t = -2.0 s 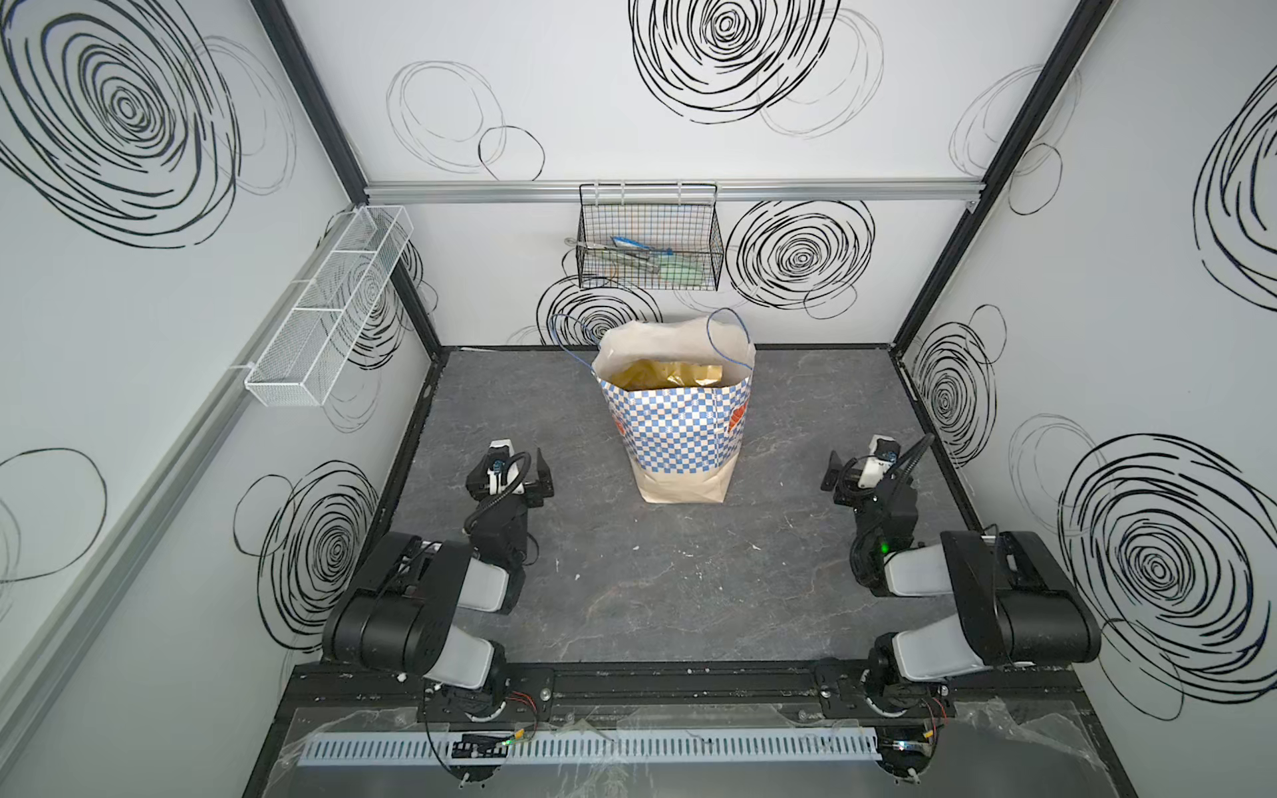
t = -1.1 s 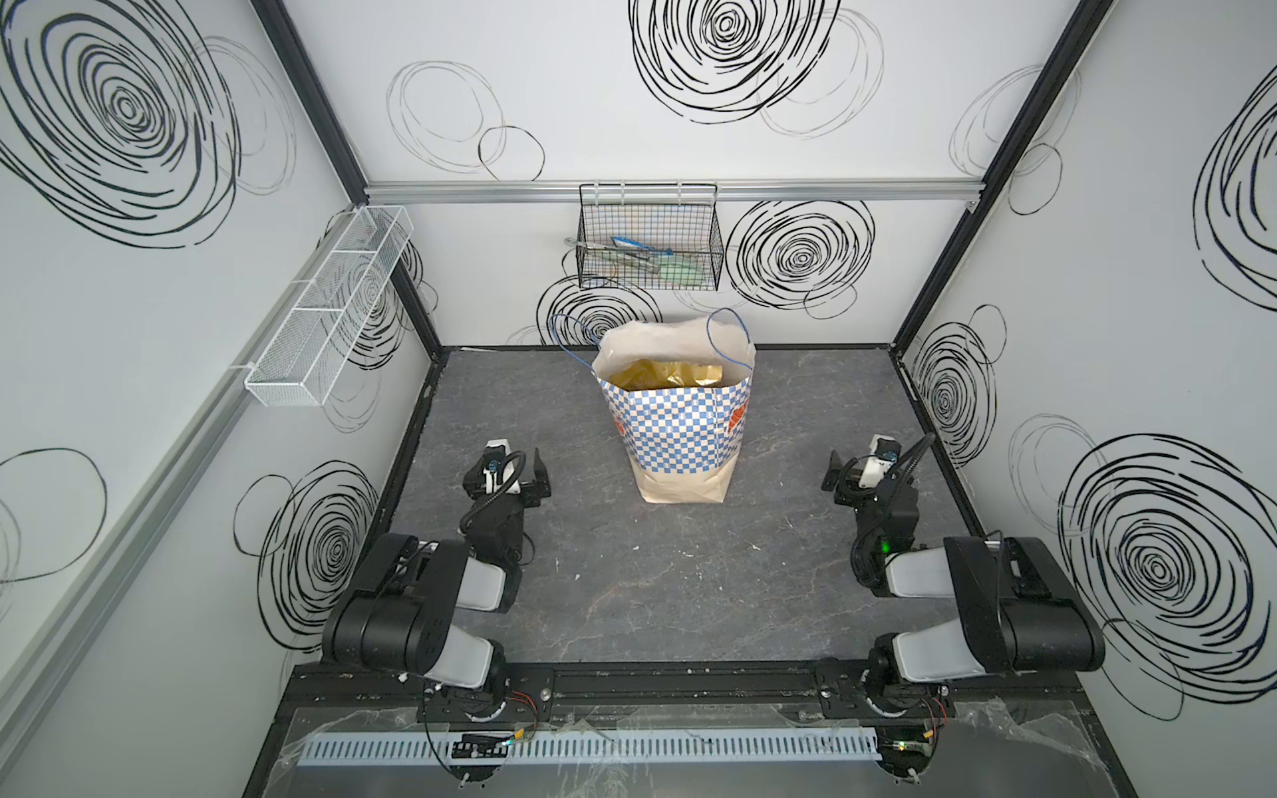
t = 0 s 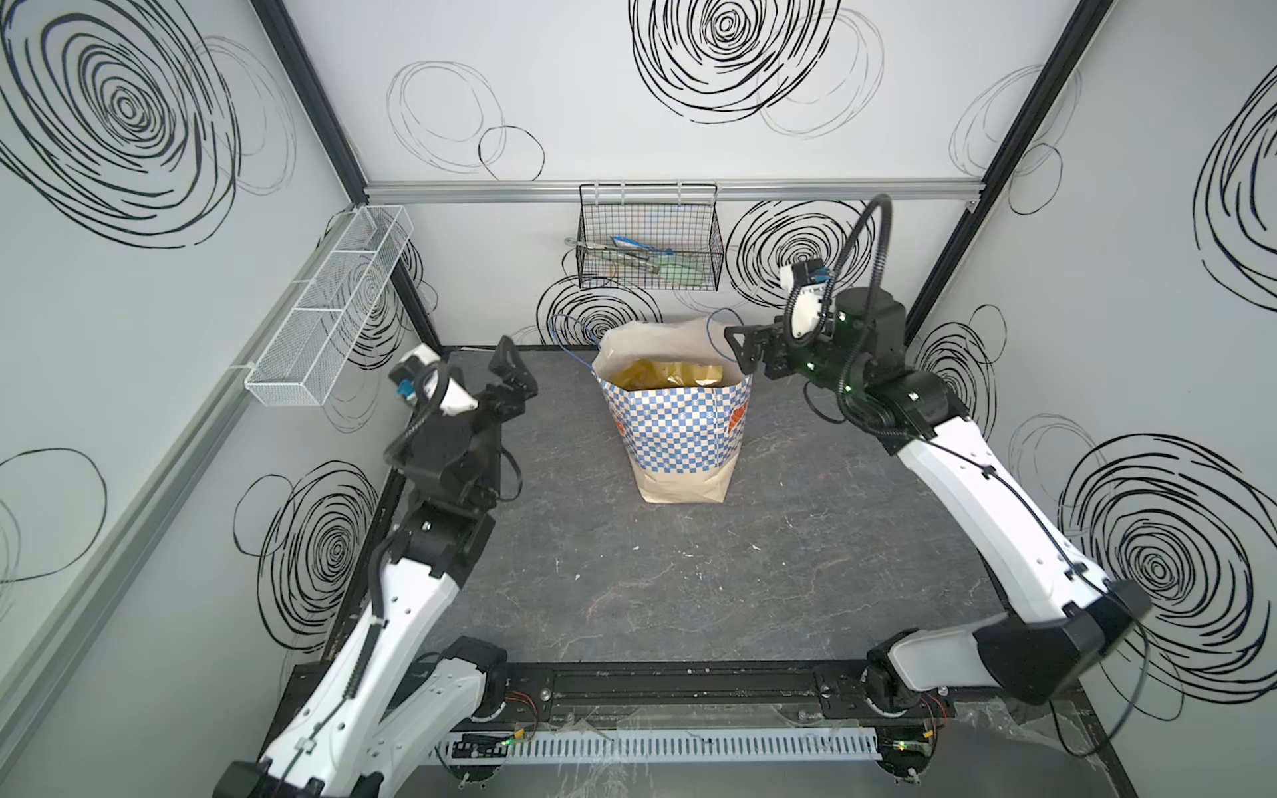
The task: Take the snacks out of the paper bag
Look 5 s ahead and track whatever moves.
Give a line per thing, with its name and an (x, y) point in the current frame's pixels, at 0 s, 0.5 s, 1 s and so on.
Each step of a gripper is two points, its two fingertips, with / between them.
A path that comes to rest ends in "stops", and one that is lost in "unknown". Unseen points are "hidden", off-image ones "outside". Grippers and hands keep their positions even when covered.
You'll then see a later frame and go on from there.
blue checkered paper bag: (676, 409) (677, 409) (684, 411) (681, 413) (666, 441) (651, 449) stops
gold and red snack bag: (670, 387) (671, 387) (674, 387) (674, 393) (666, 430) (645, 431) (645, 431) (645, 431) (645, 431) (646, 427) (638, 405)
robot's left gripper: (460, 370)/(508, 343) (563, 307)/(613, 297) (586, 358)/(614, 352) (611, 364)/(612, 363) (598, 403)/(598, 403) (588, 386)/(598, 384) (536, 360)/(577, 360) (510, 405)/(563, 409) (519, 414)/(570, 422) (520, 412)/(570, 420) (521, 403)/(569, 412)
robot's right gripper: (729, 332)/(775, 323) (728, 337)/(775, 331) (745, 363)/(768, 363) (745, 367)/(748, 367) (731, 403)/(735, 403) (737, 383)/(759, 383) (640, 385)/(668, 364) (616, 425)/(643, 399) (622, 431)/(637, 417) (627, 415)/(628, 414) (631, 379)/(633, 378)

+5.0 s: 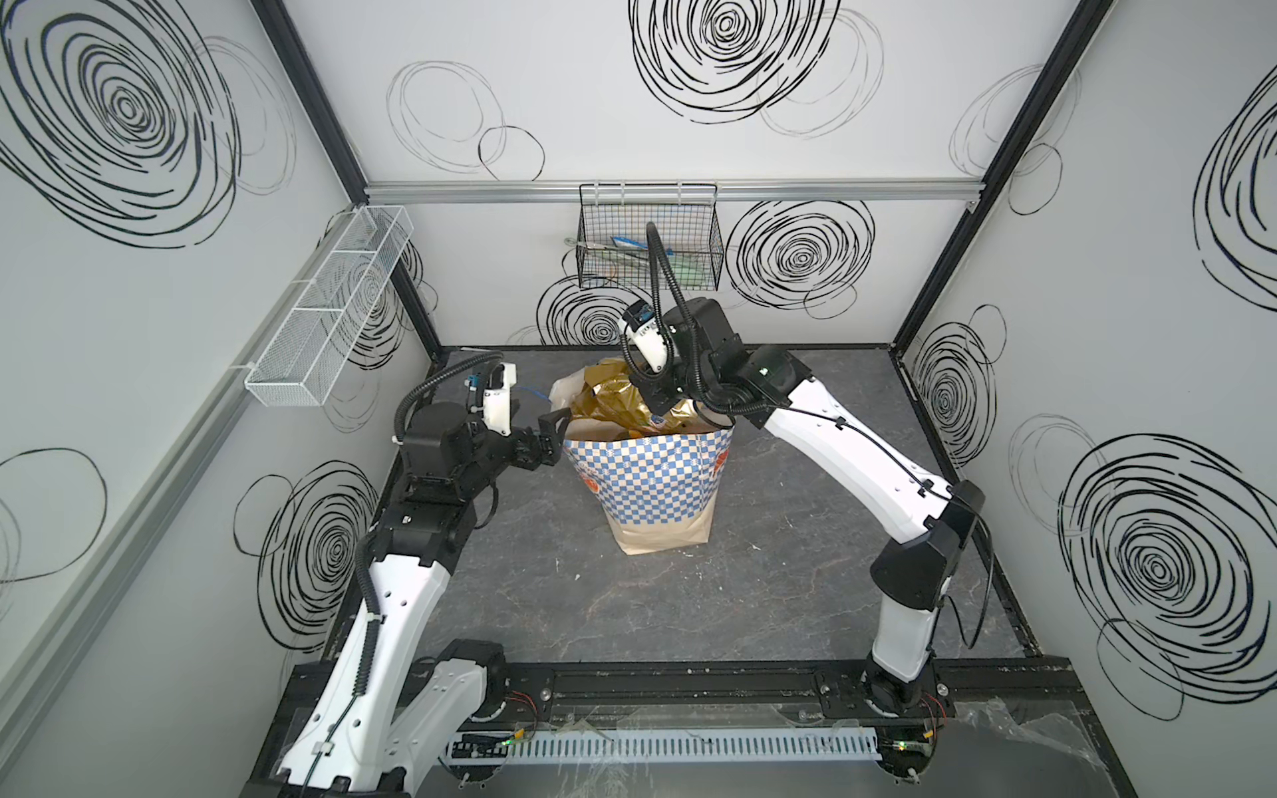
gold and red snack bag: (638, 405) (632, 389) (631, 359) (654, 309) (826, 291) (829, 347) (805, 388) (789, 441) (782, 474) stops
robot's left gripper: (521, 403)/(569, 412) (529, 401)/(573, 414) (552, 400)/(588, 424) (565, 402)/(594, 433) (573, 404)/(597, 434) (625, 437)/(639, 476) (658, 476)/(677, 525) (660, 480)/(683, 531) (659, 479)/(683, 529) (657, 476)/(682, 527) (562, 402)/(603, 420)
robot's right gripper: (631, 379)/(633, 378) (628, 365)/(630, 363) (638, 337)/(640, 335) (687, 284)/(689, 283) (851, 269)/(854, 269) (850, 327)/(852, 327) (813, 366)/(814, 366) (774, 438)/(776, 439) (764, 493)/(776, 498) (778, 454)/(811, 458) (709, 362)/(748, 346)

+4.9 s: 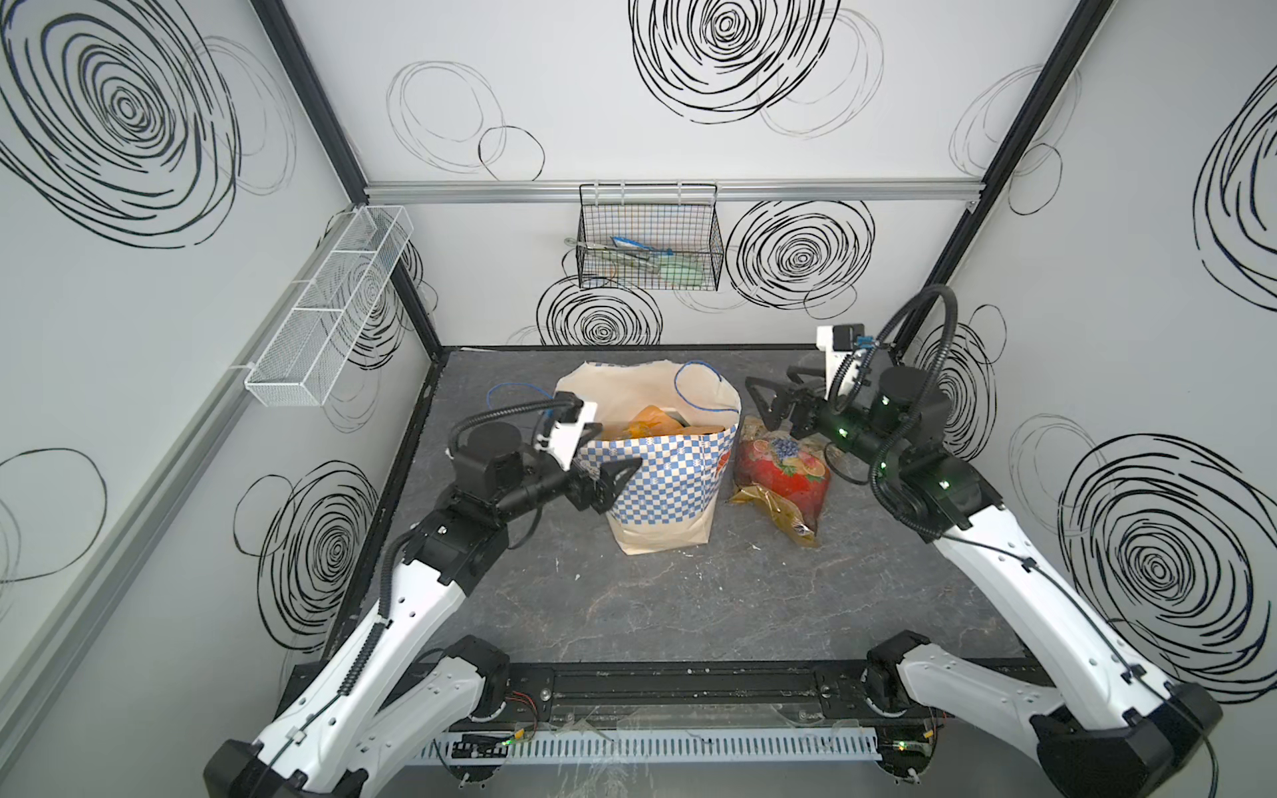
blue checkered paper bag: (651, 449) (651, 449) (651, 449) (654, 449) (660, 449) (668, 448) stops
yellow snack pouch: (651, 441) (651, 441) (651, 441) hidden (636, 443) (655, 428) (658, 412) (645, 391) (642, 374) (651, 332) (716, 309)
robot's left gripper: (606, 430)/(643, 464) (510, 356)/(556, 351) (539, 409)/(571, 403) (587, 411)/(594, 411) (593, 409)/(596, 409) (605, 398)/(605, 398) (594, 395)/(607, 394) (561, 383)/(594, 389) (569, 381)/(601, 397) (589, 388)/(621, 421) (609, 404)/(636, 450)
robot's right gripper: (747, 384)/(784, 375) (632, 354)/(668, 334) (594, 410)/(628, 389) (624, 456)/(658, 436) (639, 445)/(645, 442) (681, 413)/(681, 413) (669, 394)/(669, 394) (660, 374)/(660, 374) (657, 359)/(657, 359) (666, 320)/(666, 320) (717, 291)/(717, 291)

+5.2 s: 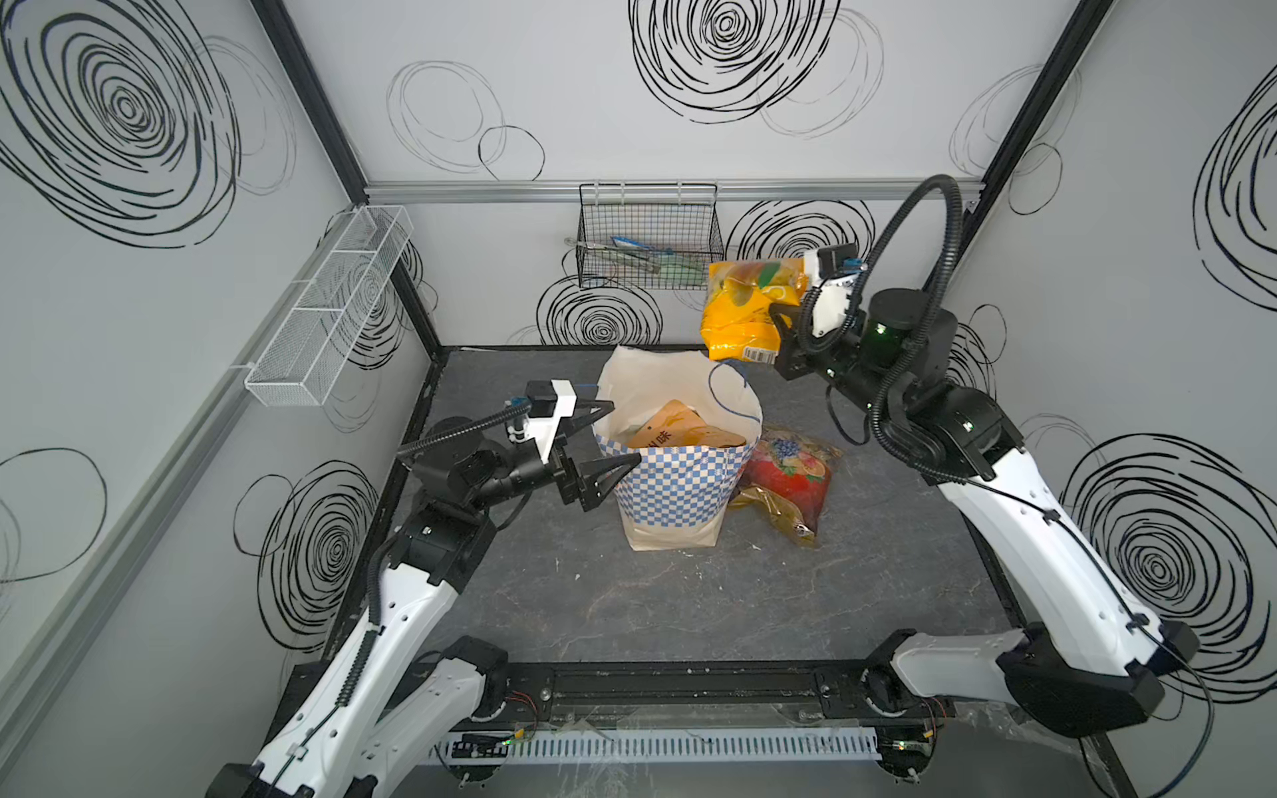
yellow snack pouch: (754, 309) (846, 364) (810, 426) (781, 419) (767, 401) (756, 394) stops
robot's left gripper: (614, 407)/(639, 457) (642, 430)/(663, 485) (653, 443)/(677, 498) (649, 441)/(676, 494) (646, 437)/(674, 488) (643, 431)/(672, 481) (635, 425)/(666, 473) (593, 399)/(631, 434) (580, 394)/(622, 428) (581, 398)/(623, 432) (594, 409)/(634, 445)
robot's right gripper: (768, 306)/(768, 306) (878, 357)/(878, 357) (818, 439)/(818, 439) (790, 419)/(790, 419) (770, 387)/(771, 388) (771, 389)/(792, 400) (794, 332)/(825, 347) (697, 312)/(730, 300) (615, 375)/(649, 355) (625, 417)/(661, 396) (641, 448)/(676, 427)

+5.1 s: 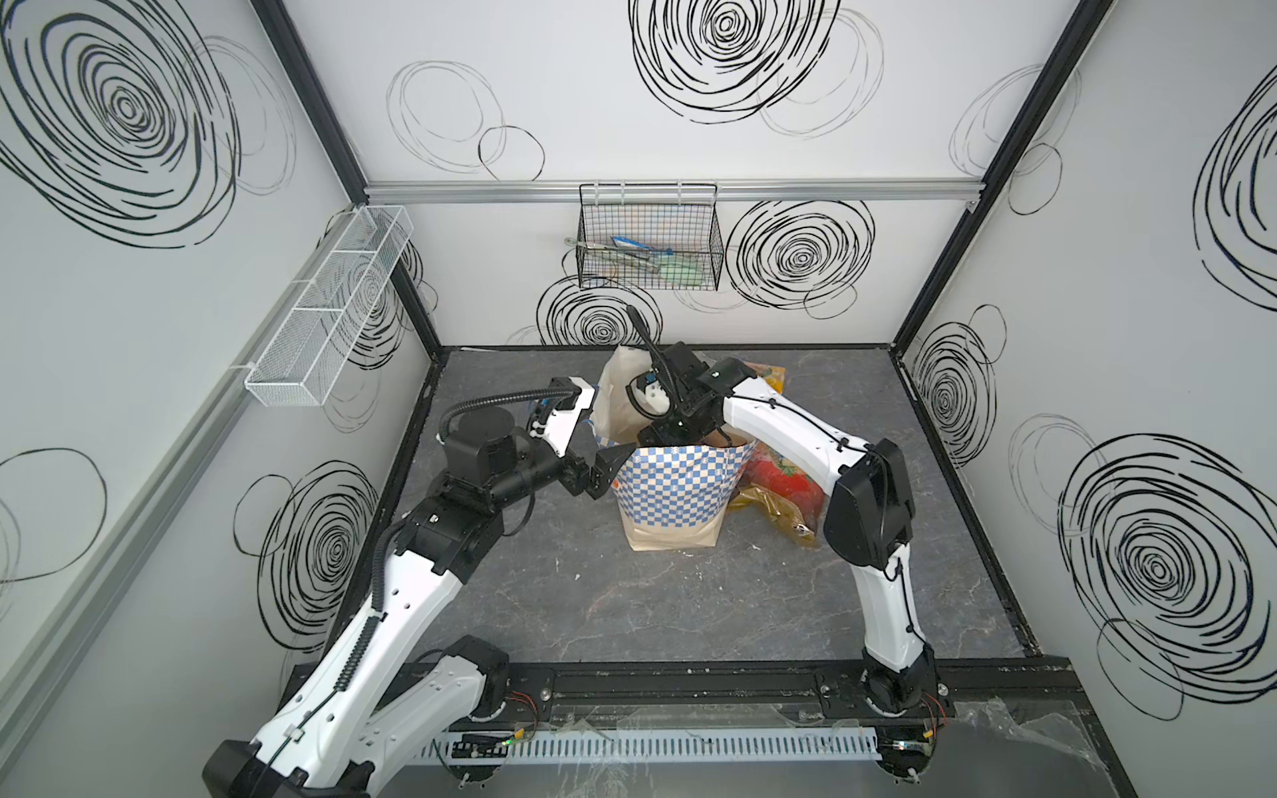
orange chip bag: (678, 439) (672, 441) (670, 441) (672, 433) (674, 417) (676, 396) (679, 389) (682, 387) (690, 397) stops
robot's right gripper: (645, 457)/(679, 436) (645, 470)/(675, 452) (658, 458)/(659, 457) (659, 447)/(659, 447) (659, 425)/(659, 425) (659, 393)/(659, 393) (658, 384)/(659, 384) (669, 381)/(669, 381) (679, 370)/(679, 370) (671, 377)/(693, 368) (681, 385)/(715, 371)

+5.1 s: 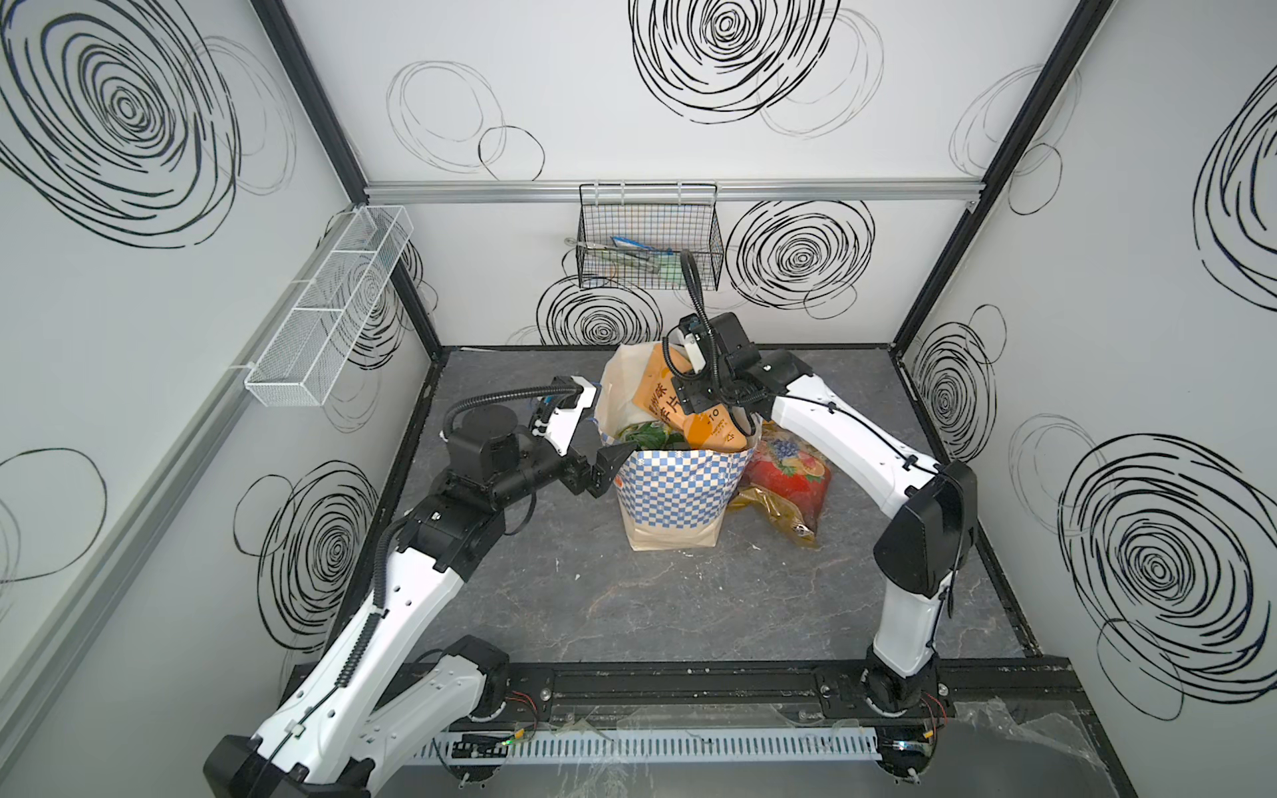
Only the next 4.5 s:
orange chip bag: (692, 405) (684, 396) (678, 372) (697, 338) (737, 315) (842, 343) (850, 395) (858, 401) (829, 396) (812, 395)
robot's left gripper: (594, 409)/(634, 444) (594, 409)/(634, 444) (597, 411)/(636, 446) (610, 412)/(643, 456) (626, 426)/(650, 481) (628, 425)/(655, 477) (656, 453)/(677, 511) stops
robot's right gripper: (680, 389)/(713, 375) (682, 382)/(682, 382) (673, 354)/(673, 354) (684, 312)/(684, 312) (743, 291)/(743, 291) (859, 325)/(859, 325) (865, 380)/(865, 380) (873, 389)/(873, 389) (840, 367)/(840, 367) (822, 391)/(830, 407)

